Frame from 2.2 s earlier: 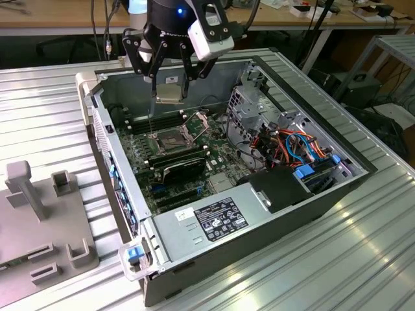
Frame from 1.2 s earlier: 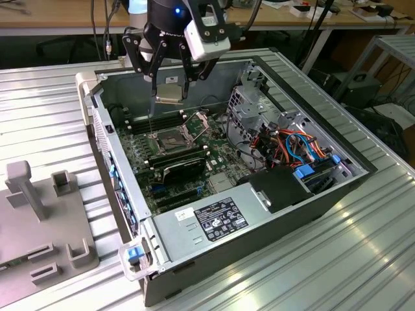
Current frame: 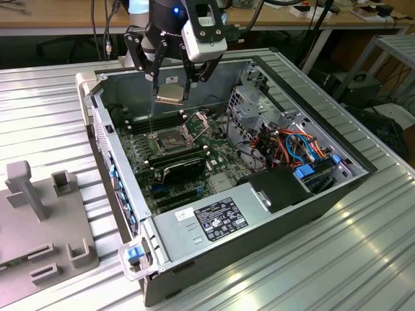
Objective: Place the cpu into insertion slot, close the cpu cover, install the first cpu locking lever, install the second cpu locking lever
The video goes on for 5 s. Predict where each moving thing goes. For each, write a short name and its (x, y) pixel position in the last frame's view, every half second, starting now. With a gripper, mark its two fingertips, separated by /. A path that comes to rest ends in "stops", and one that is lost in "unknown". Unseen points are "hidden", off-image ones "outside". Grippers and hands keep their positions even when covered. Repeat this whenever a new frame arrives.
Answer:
gripper: (185, 98)/(159, 94) (185, 98)/(160, 94) (186, 98)/(161, 93) (187, 99)/(162, 93) (187, 99)/(163, 93) (188, 100)/(164, 92) (189, 100)/(165, 92) (189, 101)/(166, 92) stops

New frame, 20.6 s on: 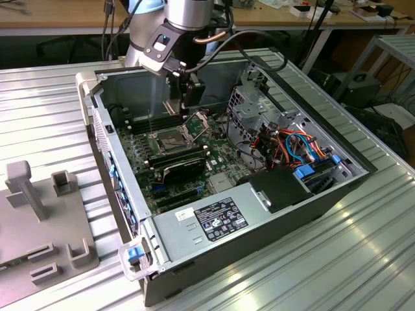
square silver CPU: (175, 107) (173, 107) (171, 109) (171, 111) (171, 114) (171, 117) (171, 122) (170, 126) stops
gripper: (184, 114)/(176, 100) (181, 114)/(173, 100) (178, 114)/(170, 101) (176, 115)/(169, 102) (179, 120)/(171, 107) (179, 123)/(171, 110) (179, 128)/(171, 115) (178, 131)/(171, 119) stops

